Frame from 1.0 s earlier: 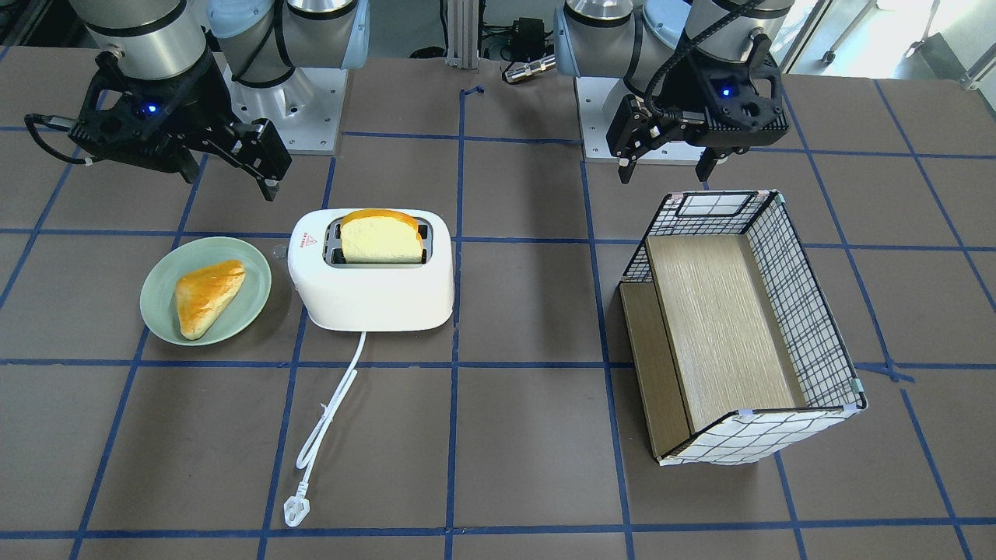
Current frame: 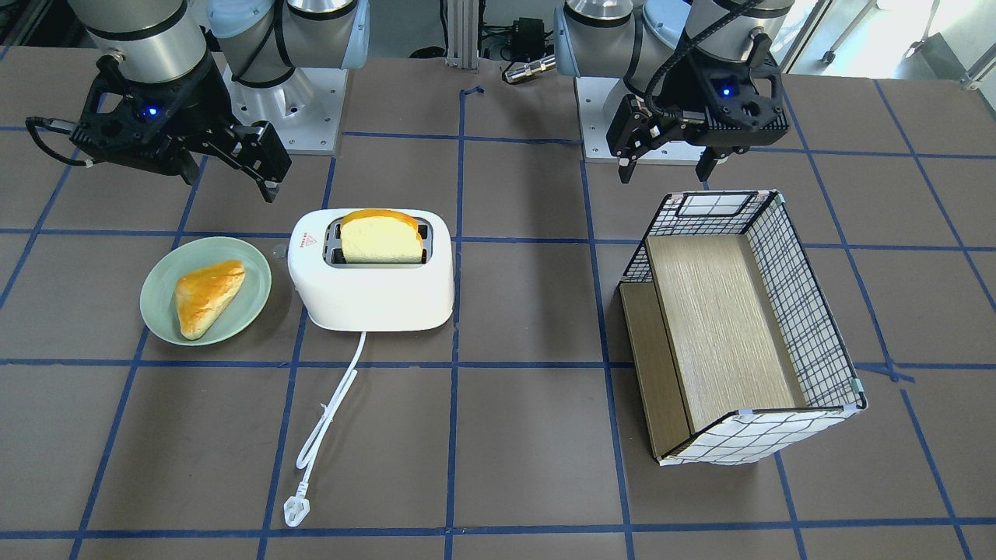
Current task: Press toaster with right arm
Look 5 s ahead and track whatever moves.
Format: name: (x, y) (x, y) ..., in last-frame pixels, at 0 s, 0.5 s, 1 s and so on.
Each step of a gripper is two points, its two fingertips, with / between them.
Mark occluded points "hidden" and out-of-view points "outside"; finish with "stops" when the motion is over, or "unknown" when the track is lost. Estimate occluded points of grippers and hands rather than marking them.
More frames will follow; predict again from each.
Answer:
robot's right gripper: (271, 198)/(199, 181) (271, 198)/(199, 181) (267, 199)/(202, 184) (244, 204)/(239, 202) (254, 234)/(254, 234) (264, 258)/(264, 258) (270, 260)/(270, 260) (278, 255)/(278, 255) stops

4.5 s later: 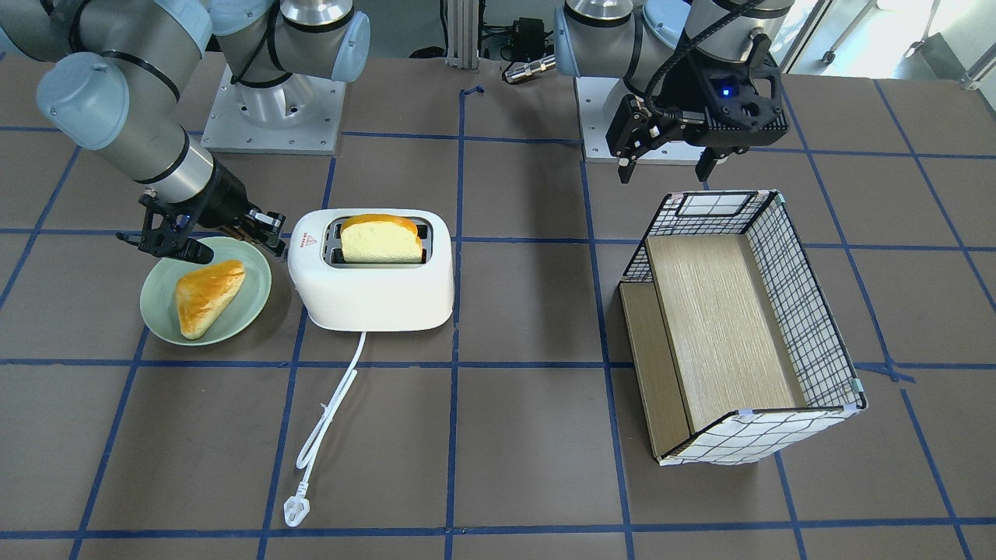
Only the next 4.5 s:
robot's right gripper: (281, 250)/(281, 250) (283, 253)/(282, 253) (285, 256)/(285, 256) (285, 257)/(285, 257) (285, 258)/(285, 258) (267, 258)/(266, 258) (241, 234)/(194, 223) (214, 210)/(147, 193) (257, 196)/(185, 178) (273, 187)/(200, 170)

